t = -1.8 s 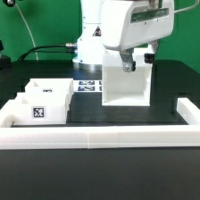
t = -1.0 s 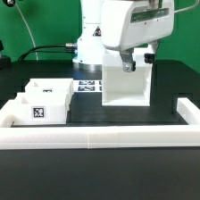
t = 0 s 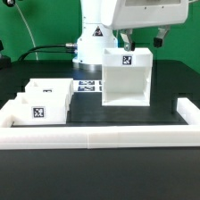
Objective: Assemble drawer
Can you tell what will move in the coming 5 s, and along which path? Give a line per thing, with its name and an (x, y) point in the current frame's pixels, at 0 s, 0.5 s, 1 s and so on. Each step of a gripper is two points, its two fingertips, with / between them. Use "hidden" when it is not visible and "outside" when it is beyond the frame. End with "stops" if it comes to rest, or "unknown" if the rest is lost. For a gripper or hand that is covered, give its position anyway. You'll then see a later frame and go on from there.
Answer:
white drawer housing: (127, 77) (127, 77) (127, 77) (127, 77) (126, 77) (128, 81) (136, 90) (140, 94) (139, 94) (134, 93) (141, 92)
gripper: (132, 50)/(155, 47) (128, 46)/(155, 46) (133, 54)/(160, 54) (142, 56)/(154, 56) (147, 56)/(149, 56) (147, 57)/(148, 57) (159, 65)/(161, 65) (165, 70)/(167, 70) (168, 70)/(170, 70) (162, 70)/(164, 70) (164, 69)/(166, 69)

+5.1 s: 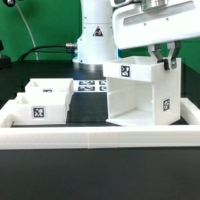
white drawer housing: (143, 92) (153, 92) (159, 93) (166, 98) stops
gripper: (165, 69)/(167, 69) (164, 71)/(165, 71) (168, 72)/(169, 72) (177, 78)/(178, 78) (178, 80)/(179, 80) (176, 79)/(183, 81) (171, 78)/(189, 82) (162, 61)/(183, 59) (148, 61)/(178, 59) (129, 57)/(166, 51) (102, 63)/(138, 57)

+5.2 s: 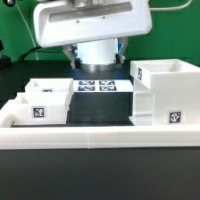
white drawer with knob: (41, 108) (41, 108) (41, 108) (41, 108) (41, 108) (41, 108) (41, 108) (41, 108) (43, 106) (45, 104) (50, 105)
gripper: (83, 67)/(118, 63) (73, 71)/(107, 67) (59, 85)/(92, 83) (43, 93)/(75, 92) (44, 96)/(76, 94) (48, 107)/(79, 106) (51, 109)/(76, 108) (63, 109)/(66, 109) (64, 109)/(65, 109) (68, 103)/(70, 103) (68, 104)/(70, 103)

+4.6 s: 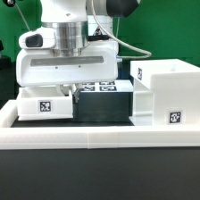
white drawer with knob: (46, 103) (52, 105) (59, 107) (67, 109) (75, 111) (87, 112) (100, 113) (103, 113) (106, 113) (113, 114) (118, 115)
gripper: (68, 103)/(70, 103) (69, 103)/(71, 103) (68, 103)/(69, 103) (73, 104)/(74, 103) (69, 105)/(70, 105) (80, 106)/(80, 105) (89, 107)/(89, 106) (92, 107)/(92, 106) (95, 109)/(95, 108) (97, 109)/(97, 109) (105, 111)/(105, 111)

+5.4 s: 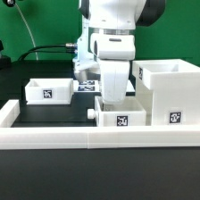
white drawer with knob: (120, 115) (123, 116) (123, 116) (124, 116) (126, 116) (126, 116) (126, 116) (126, 116) (126, 117) (126, 116) (129, 116)
gripper: (106, 112)/(106, 111) (112, 111)/(112, 111) (112, 112)/(111, 111) (112, 111)/(112, 111) (117, 111)/(117, 111) (115, 112)/(115, 111) (117, 111)/(117, 111) (115, 112)/(115, 111) (113, 112)/(113, 111) (113, 112)/(113, 111) (115, 112)/(114, 111)

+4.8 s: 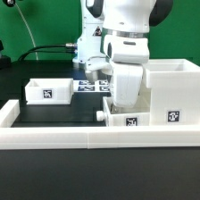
white drawer with knob: (129, 116) (128, 117) (128, 117) (128, 117) (128, 117) (128, 117) (128, 117) (131, 116) (132, 116) (146, 115) (156, 115)
gripper: (115, 112)/(115, 111) (115, 112)/(114, 111) (119, 108)/(115, 98) (96, 100)/(94, 89) (87, 102)/(85, 90) (80, 105)/(78, 93) (72, 107)/(72, 94) (89, 115)/(87, 100) (92, 116)/(91, 101) (107, 115)/(106, 101) (121, 115)/(120, 100)

